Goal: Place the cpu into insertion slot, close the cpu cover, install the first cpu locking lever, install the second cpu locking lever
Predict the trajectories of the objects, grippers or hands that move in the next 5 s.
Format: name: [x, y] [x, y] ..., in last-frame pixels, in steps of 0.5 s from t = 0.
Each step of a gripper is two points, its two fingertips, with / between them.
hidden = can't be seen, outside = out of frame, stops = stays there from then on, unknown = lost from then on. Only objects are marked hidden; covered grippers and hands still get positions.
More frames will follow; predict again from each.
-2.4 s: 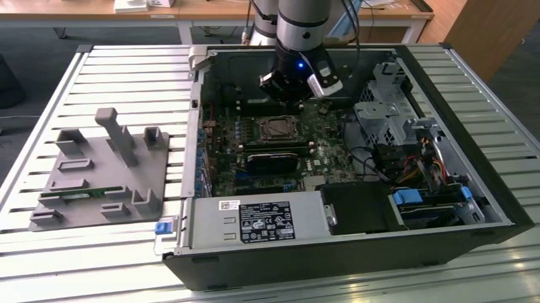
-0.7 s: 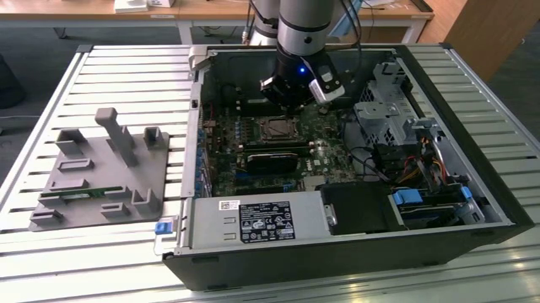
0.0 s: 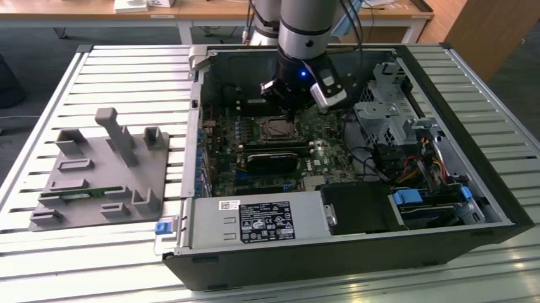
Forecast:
gripper: [289, 125]/[289, 125] [289, 127]/[289, 127] [289, 129]/[289, 129] [287, 131]/[287, 131] [287, 134]/[286, 134] [286, 136]/[286, 136] stops

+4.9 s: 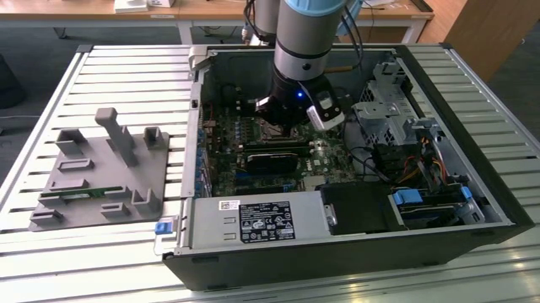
metal CPU locking lever: [289, 131] [289, 131] [288, 132] [285, 133] [282, 133] [281, 134] [281, 136] [280, 136] stops
gripper: [285, 138]/[285, 139] [285, 139]/[285, 139] [284, 139]/[284, 139] [279, 140]/[279, 140] [275, 141]/[274, 141] [273, 144]/[273, 144] [273, 146]/[272, 146] [270, 147]/[270, 147] [269, 147]/[269, 147] [267, 147]/[267, 147] [265, 147]/[265, 147]

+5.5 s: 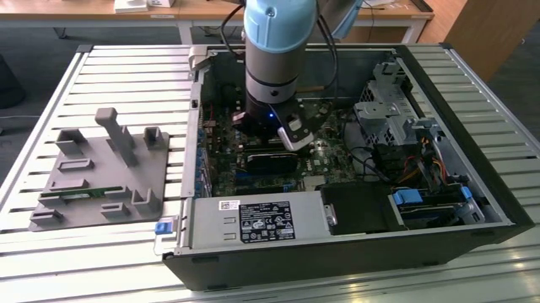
gripper: [264, 148]/[264, 148] [264, 148]/[263, 148] [263, 147]/[263, 147] [263, 145]/[263, 145] [263, 144]/[263, 144] [261, 143]/[261, 143] [259, 144]/[259, 144] [259, 144]/[259, 144] [259, 143]/[259, 143] [259, 140]/[259, 140] [260, 136]/[259, 136]

